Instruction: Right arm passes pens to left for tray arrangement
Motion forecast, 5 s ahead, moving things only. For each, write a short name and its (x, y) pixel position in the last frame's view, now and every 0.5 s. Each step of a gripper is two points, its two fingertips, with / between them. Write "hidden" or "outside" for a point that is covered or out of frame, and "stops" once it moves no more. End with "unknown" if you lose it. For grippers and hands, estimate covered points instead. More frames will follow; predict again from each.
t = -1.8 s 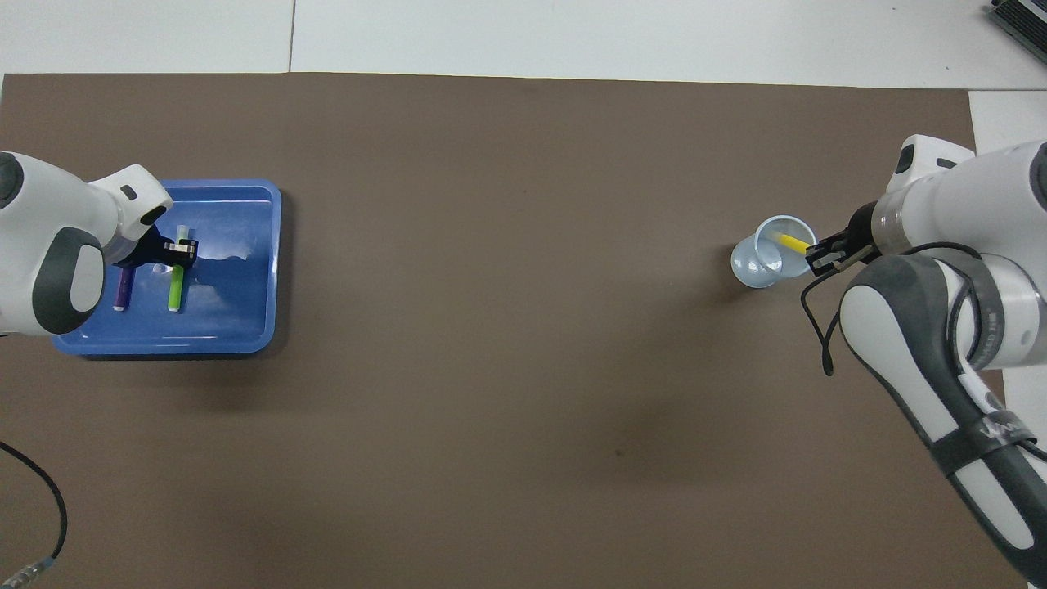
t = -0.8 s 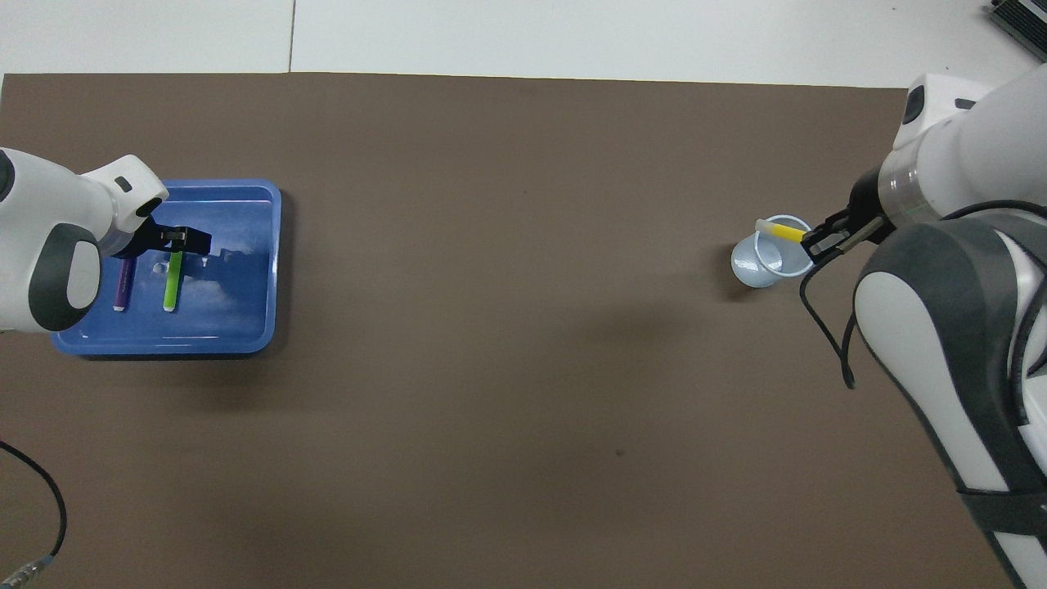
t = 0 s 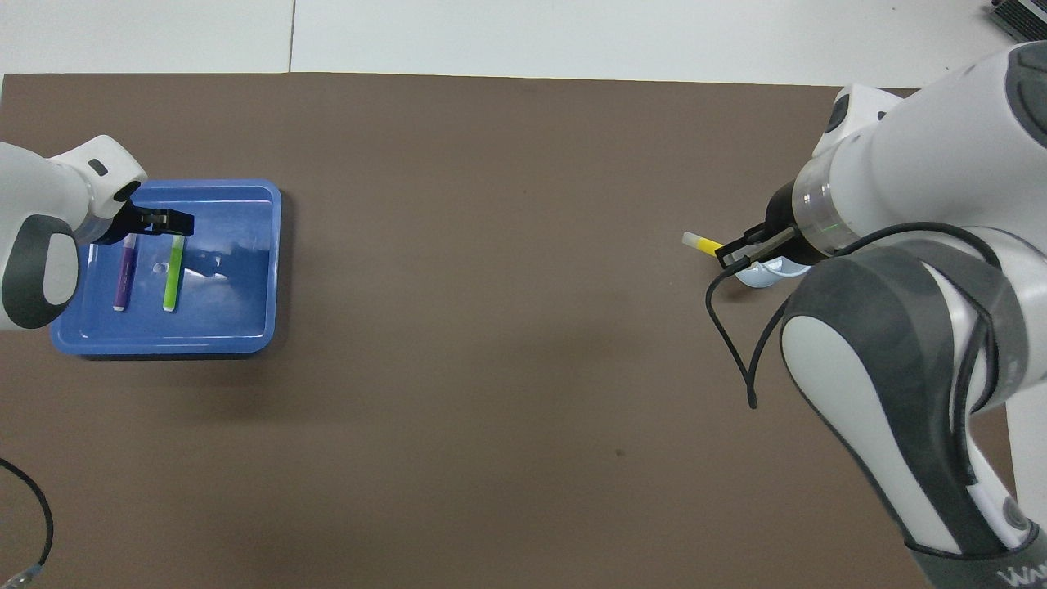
yellow pen: (720, 250) (649, 265) (587, 267) (554, 265) (522, 264) (493, 267) (458, 272) (440, 276) (440, 276) (429, 289) (427, 291)
robot's left gripper: (183, 228)/(121, 226) (207, 246)/(150, 270) (249, 259)/(205, 307) (294, 255)/(268, 319) (346, 240)/(336, 311) (388, 239)/(378, 312) (387, 228)/(379, 303) (427, 237)/(414, 315) (452, 255)/(435, 326) (455, 284)/(449, 307) (452, 287)/(448, 302)
robot's right gripper: (745, 250)/(733, 256) (674, 269)/(662, 271) (610, 274)/(597, 271) (570, 266)/(558, 259) (542, 271)/(530, 262) (497, 279)/(486, 269) (475, 284)/(463, 274) (459, 291)/(447, 281) stops

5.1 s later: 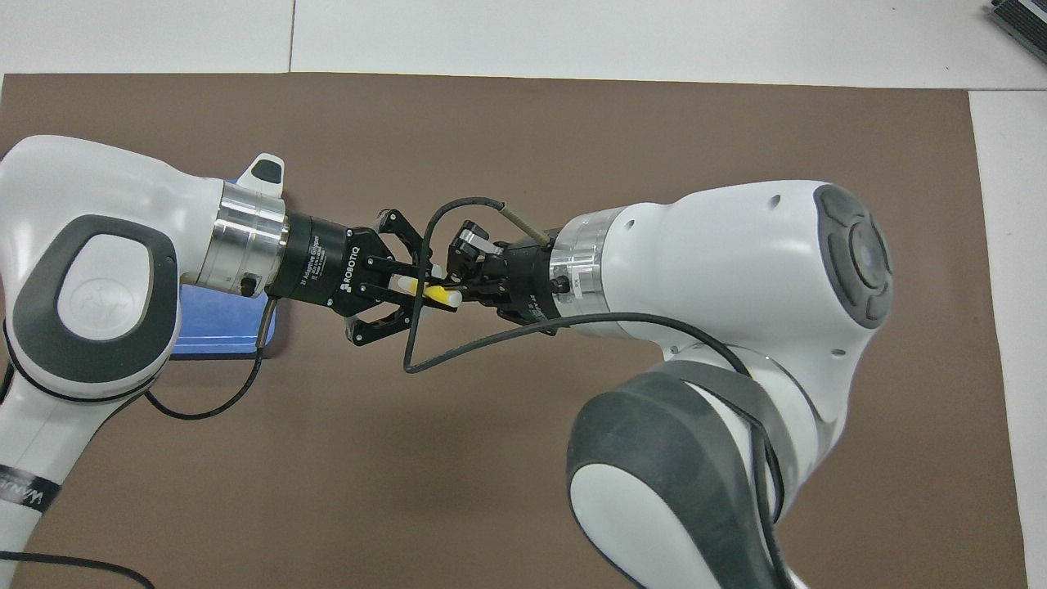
yellow pen: (427, 291) (380, 303) (352, 324) (306, 324) (255, 296) (215, 265) (221, 248) (225, 259) (228, 268) stops
robot's left gripper: (446, 286)/(442, 301) (393, 301)/(387, 313) (372, 325)/(364, 336) (319, 326)/(308, 333) (256, 301)/(244, 302) (222, 277)/(211, 275) (230, 259)/(219, 257) (232, 271)/(222, 269) (235, 280)/(224, 278) (236, 281)/(222, 278) (250, 282)/(208, 273)
robot's right gripper: (458, 286)/(452, 281) (460, 284)/(459, 283) (502, 277)/(470, 251) (603, 262)/(533, 241) (696, 263)/(619, 268) (789, 254)/(712, 267) (821, 262)/(743, 272) (864, 244)/(781, 254) (867, 238)/(786, 258) (895, 244)/(811, 261) (917, 249)/(833, 262)

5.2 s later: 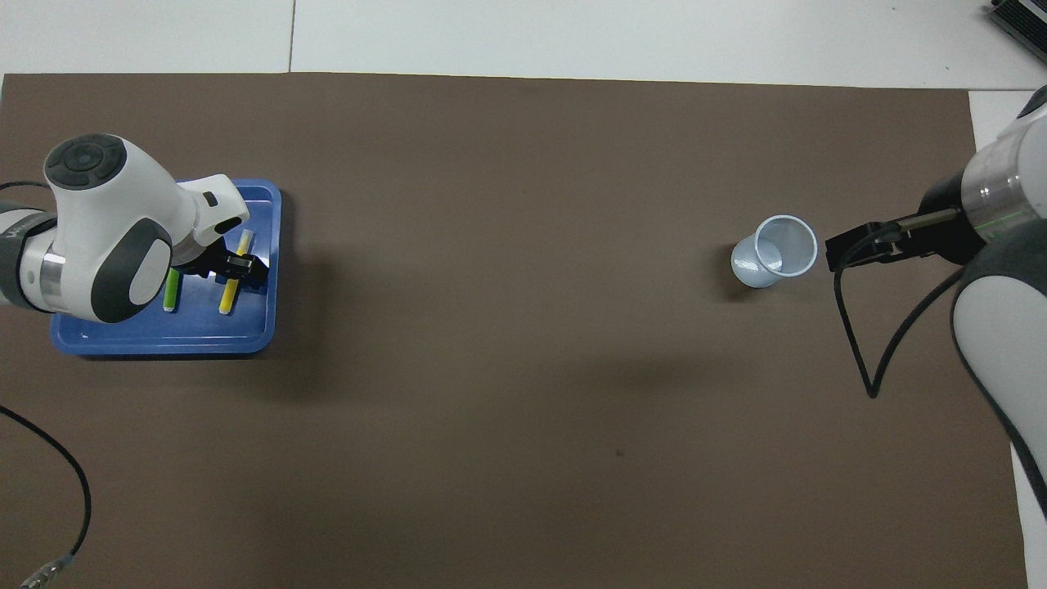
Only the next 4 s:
robot's left gripper: (256, 281)/(200, 269) (253, 265)/(196, 254) (239, 250)/(177, 237) (230, 242)/(163, 226) (197, 238)/(124, 232) (169, 232)/(83, 224) (129, 239)/(38, 236) (104, 269)/(13, 267) (88, 284)/outside
robot's right gripper: (918, 245)/(834, 259) (965, 242)/(880, 251) (965, 238)/(879, 249) stops

